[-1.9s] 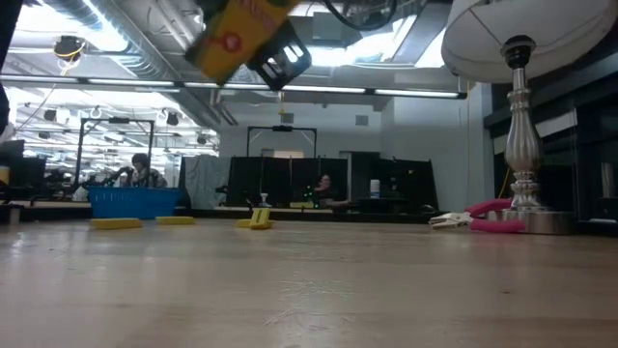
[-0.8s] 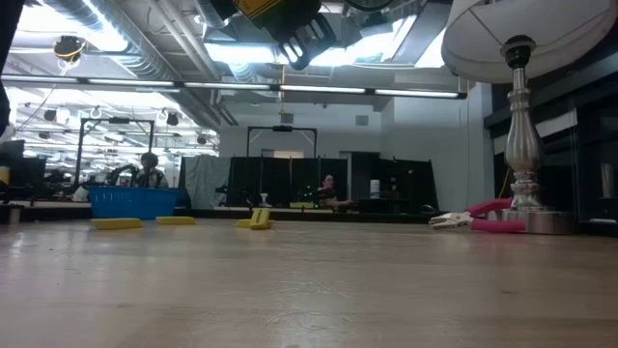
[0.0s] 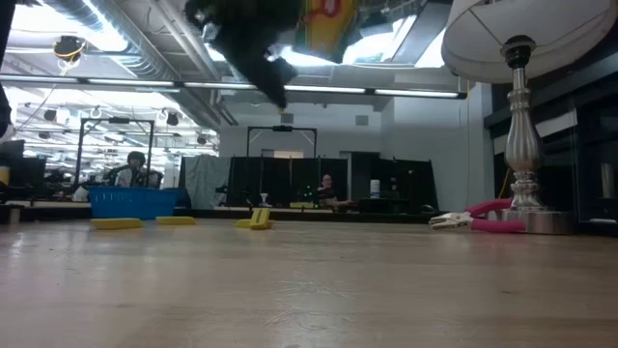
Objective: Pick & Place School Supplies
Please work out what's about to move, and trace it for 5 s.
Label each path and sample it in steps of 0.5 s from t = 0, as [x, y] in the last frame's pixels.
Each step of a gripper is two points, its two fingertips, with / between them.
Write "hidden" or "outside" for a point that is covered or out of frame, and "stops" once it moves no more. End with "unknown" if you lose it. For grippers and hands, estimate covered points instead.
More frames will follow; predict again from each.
yellow eraser: [117, 223] [117, 223] [117, 223] [117, 223] [117, 223] [117, 223] [117, 223] [117, 223] [196, 166] [167, 152] [150, 152]
robot's left gripper: [281, 106]/[266, 92] [227, 130]/[214, 119] [169, 159]/[154, 146] [165, 149]/[152, 134] [162, 132]/[154, 116] [108, 194]/[122, 190] [107, 209]/[119, 207] [105, 228]/[115, 229] [187, 173]/[192, 169] [164, 154]/[169, 153] [132, 137]/[136, 137]

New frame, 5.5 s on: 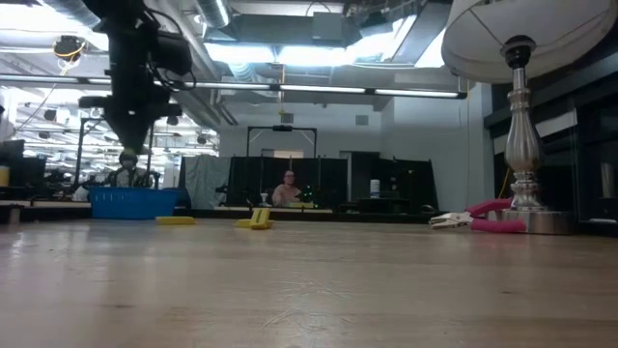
yellow eraser: [133, 153] [154, 164] [149, 174] hidden hidden hidden hidden hidden hidden hidden hidden
yellow eraser: [176, 220] [176, 220] [176, 220] [176, 220] [176, 220] [176, 220] [180, 207] [192, 173] [164, 154] hidden hidden
robot's left gripper: [131, 152]/[136, 153] [154, 165]/[159, 165] [148, 173]/[159, 174] [195, 168]/[205, 162] [182, 196]/[190, 196] [178, 208]/[190, 209] [169, 223]/[179, 224] [194, 199]/[196, 199] [146, 143]/[150, 144] [143, 152]/[153, 152] [201, 139]/[214, 134]

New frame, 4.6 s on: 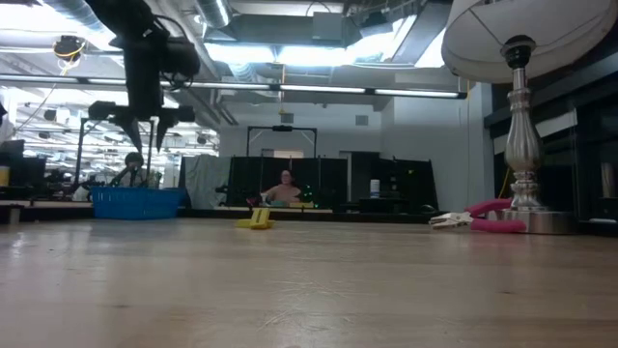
yellow eraser: [256, 217] [256, 217] [256, 217] [256, 217] [257, 217] [258, 217] [267, 203] [228, 187] [177, 172] [145, 170] [144, 180]
yellow eraser: [263, 218] [263, 218] [263, 218] [263, 218] [263, 218] [266, 219] [273, 206] [234, 189] [182, 173] [151, 172] [151, 182]
robot's left gripper: [143, 151]/[157, 152] [215, 136]/[226, 130] [236, 192]/[248, 184] [251, 203]/[261, 192] [256, 215]/[265, 204] [265, 216]/[271, 210] [276, 204]/[276, 204] [256, 144]/[256, 144] [157, 140]/[157, 140] [151, 162]/[151, 162] [148, 175]/[148, 175]

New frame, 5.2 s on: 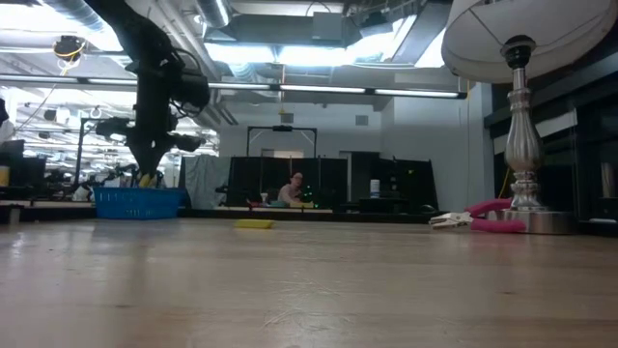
yellow eraser: [255, 223] [255, 223] [255, 223] [255, 223] [255, 223] [255, 223] [255, 223] [255, 223] [255, 223] [255, 223] [242, 214]
robot's left gripper: [149, 175]/[149, 175] [149, 175]/[164, 177] [234, 163]/[232, 157] [245, 177]/[237, 177] [258, 200]/[250, 201] [257, 213]/[250, 214] [260, 213]/[252, 213] [264, 212]/[257, 212] [265, 213]/[258, 213] [257, 227]/[250, 228] [257, 227]/[255, 227]

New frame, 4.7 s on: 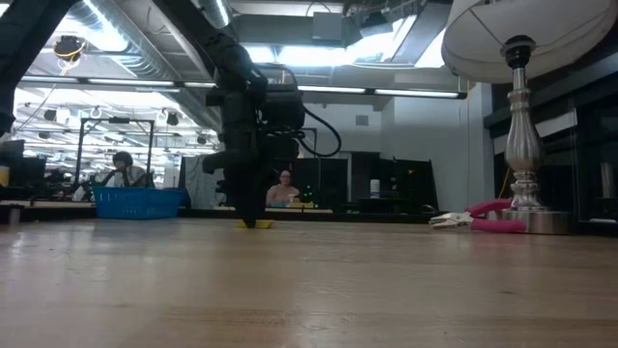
yellow eraser: [255, 223] [233, 208] [211, 192] [188, 177] hidden hidden hidden hidden hidden hidden hidden
robot's left gripper: [258, 227]/[251, 228] [257, 224]/[256, 224] [244, 198]/[246, 198] [192, 176]/[195, 177] [162, 177]/[165, 178] [155, 184]/[162, 185] [214, 151]/[222, 140] [164, 124]/[156, 108] outside outside outside

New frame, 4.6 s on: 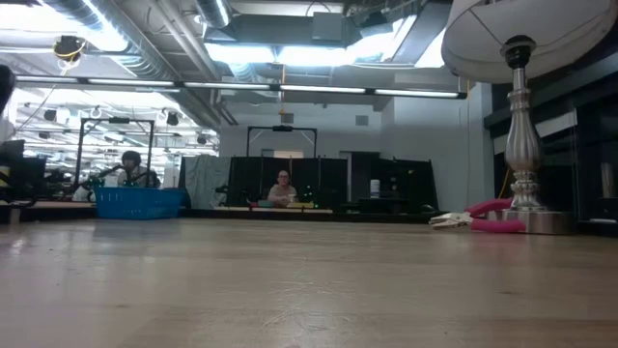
robot's left gripper: outside outside outside [294, 48]/[294, 46] outside outside outside outside outside outside outside

